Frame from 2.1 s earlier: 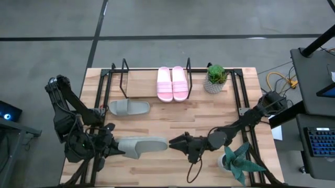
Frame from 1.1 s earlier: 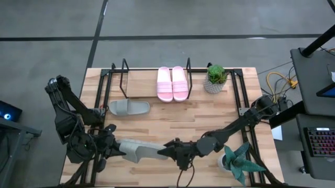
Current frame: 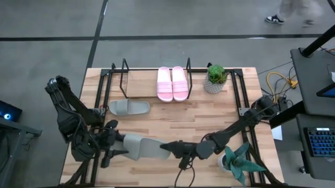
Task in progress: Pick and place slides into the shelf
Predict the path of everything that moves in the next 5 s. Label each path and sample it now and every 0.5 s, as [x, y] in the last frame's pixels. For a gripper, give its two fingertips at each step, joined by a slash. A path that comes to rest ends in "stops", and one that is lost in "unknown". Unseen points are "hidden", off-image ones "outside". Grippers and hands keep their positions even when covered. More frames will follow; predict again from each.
gray slide sandal: [143, 147] [148, 135] [154, 122] [157, 115] [158, 115] [158, 114] [156, 114] [155, 113] [156, 117] [160, 128] [165, 129]
robot's left gripper: [129, 143]/[128, 152] [129, 141]/[127, 152] [132, 127]/[133, 138] [139, 124]/[142, 132] [138, 111]/[141, 119] [146, 116]/[148, 122] [152, 114]/[154, 120] [157, 115]/[158, 120] [157, 120]/[157, 121] [162, 133]/[161, 134] [166, 134]/[166, 135]
robot's right gripper: [160, 145]/[160, 145] [168, 137]/[168, 137] [174, 125]/[174, 124] [174, 122]/[174, 121] [175, 124]/[176, 123] [174, 118]/[175, 117] [172, 120]/[172, 119] [171, 121]/[171, 119] [174, 126]/[175, 121] [182, 131]/[182, 124] [173, 127]/[172, 119]

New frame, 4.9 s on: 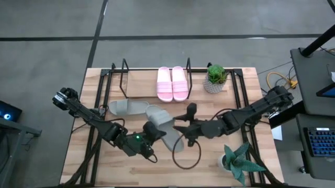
gray slide sandal: [164, 128] [167, 133] [168, 132] [169, 124] [161, 114] [155, 96] [155, 96] [157, 91] stops
robot's left gripper: [165, 133]/[165, 134] [167, 137]/[167, 138] [168, 137]/[167, 138] [163, 125]/[162, 133] [141, 118]/[142, 131] [126, 101]/[129, 114] [137, 110]/[140, 120] [147, 112]/[148, 121] [155, 112]/[155, 118] [158, 105]/[157, 109] [158, 103]/[157, 105]
robot's right gripper: [174, 126]/[174, 119] [171, 124]/[170, 117] [171, 121]/[170, 117] [172, 113]/[172, 113] [165, 103]/[165, 103] [160, 88]/[160, 88] [161, 87]/[161, 87] [162, 86]/[162, 86] [163, 83]/[163, 83] stops

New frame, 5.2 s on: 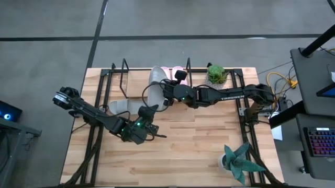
gray slide sandal: [158, 89] [154, 88] [143, 87] [143, 88] [148, 87] stops
robot's left gripper: [158, 104]/[157, 104] [154, 100]/[154, 101] [144, 96]/[145, 97] [142, 96]/[142, 97] [149, 96]/[149, 97] [152, 96]/[152, 96] [152, 94]/[152, 94] [153, 93]/[153, 95] [155, 95]/[156, 100] [155, 95]/[156, 101] [149, 92]/[151, 99]
robot's right gripper: [163, 83]/[163, 83] [164, 84]/[165, 81] [174, 82]/[176, 76] [180, 86]/[183, 80] stops

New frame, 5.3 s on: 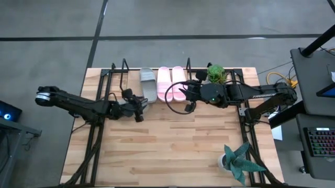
gray slide sandal: [129, 108] [129, 108] [128, 108] [128, 108] [127, 109] [127, 108] [124, 109] [124, 112] [128, 113] [135, 115] [144, 116]
robot's left gripper: [144, 97]/[147, 103] [140, 106]/[143, 111] [129, 106]/[134, 110] [124, 104]/[129, 108] [123, 104]/[129, 108] [121, 104]/[124, 107] [119, 106]/[119, 106] [120, 107]/[120, 107] [121, 109]/[121, 109] [131, 105]/[131, 105] [144, 109]/[144, 109]
robot's right gripper: [180, 88]/[181, 84] [180, 88]/[181, 85] [180, 88]/[181, 85] [181, 89]/[181, 87] [181, 90]/[182, 88] [181, 90]/[182, 88] [181, 90]/[182, 88] [181, 91]/[181, 88] [177, 105]/[176, 103] [173, 125]/[173, 123] [173, 128]/[173, 125]

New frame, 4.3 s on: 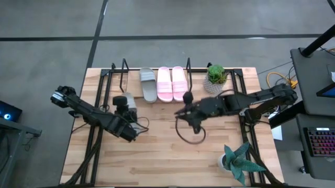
gray slide sandal: [131, 113] [140, 115] [148, 117] [155, 119] [158, 122] [159, 118] [161, 107] [161, 102] [161, 97] [160, 97] [157, 96]
robot's left gripper: [128, 106]/[128, 106] [140, 108]/[140, 108] [151, 110]/[151, 110] [155, 110]/[155, 110] [159, 112]/[159, 112] [158, 112]/[158, 112] [152, 110]/[152, 119] [151, 115]/[152, 123] [150, 109]/[151, 117] [150, 105]/[151, 111] [150, 105]/[150, 106]
robot's right gripper: [175, 116]/[175, 114] [173, 125]/[173, 124] [172, 134]/[170, 129] [162, 130]/[160, 127] [161, 128]/[159, 124] [161, 124]/[161, 123] [163, 111]/[163, 110] [164, 102]/[163, 101] [162, 103]/[162, 102] [160, 104]/[160, 103] [160, 102]/[160, 99]

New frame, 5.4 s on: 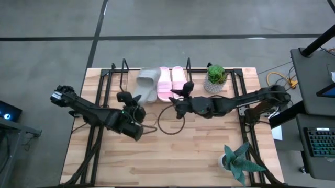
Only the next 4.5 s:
gray slide sandal: [146, 88] [134, 85] [133, 87] [132, 86] [133, 85] [133, 84] [132, 86] stops
robot's left gripper: [141, 96]/[142, 97] [133, 91]/[134, 92] [133, 93]/[134, 93] [135, 92]/[135, 93] [135, 93]/[135, 93] [133, 93]/[133, 93] [132, 96]/[133, 97] [131, 98]/[131, 99] [132, 96]/[132, 97] [132, 97]/[133, 100]
robot's right gripper: [169, 97]/[170, 91] [174, 96]/[175, 90] [174, 96]/[175, 90] [175, 96]/[176, 91] [175, 96]/[176, 92] [175, 96]/[176, 92] [178, 93]/[179, 88] [184, 92]/[185, 87] stops

